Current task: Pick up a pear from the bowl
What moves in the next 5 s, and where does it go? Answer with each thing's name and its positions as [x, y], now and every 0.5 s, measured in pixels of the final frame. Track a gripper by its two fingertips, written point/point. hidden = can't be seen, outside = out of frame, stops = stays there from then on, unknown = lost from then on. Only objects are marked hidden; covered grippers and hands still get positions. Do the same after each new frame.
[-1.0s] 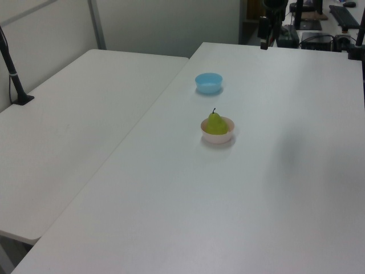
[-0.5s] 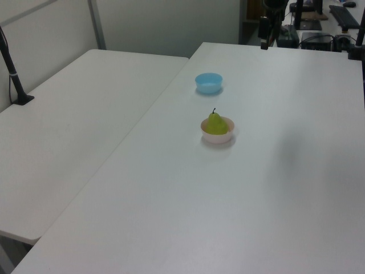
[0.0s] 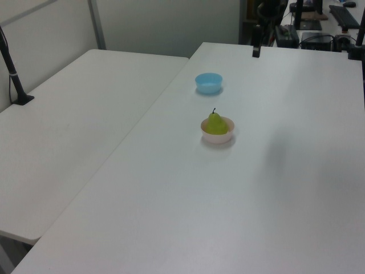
green pear: [216, 126] [216, 126] [216, 126] [216, 126] [216, 126] [216, 125] [215, 125] [213, 114] [214, 90] [221, 74] [226, 74]
gripper: [263, 45]/[255, 57] [233, 76]/[226, 88] [223, 103]/[216, 117] [220, 114]/[214, 127] [221, 121]/[217, 133] [219, 123]/[216, 134] [219, 123]/[216, 134] [215, 112]/[212, 123] [219, 85]/[214, 95] [226, 70]/[221, 79] [231, 72]/[226, 80]

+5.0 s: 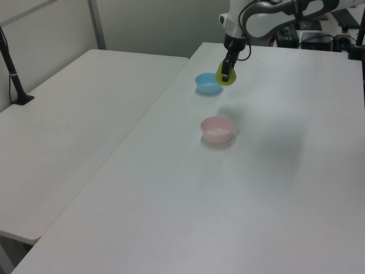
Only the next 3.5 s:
green pear: [226, 74] [221, 88] [220, 96] stops
gripper: [230, 72]/[225, 80] [225, 86]/[220, 94] [225, 94]/[220, 103] [225, 94]/[220, 103] [225, 94]/[220, 103] [224, 88]/[218, 100] [228, 70]/[221, 83] [244, 54]/[235, 66]

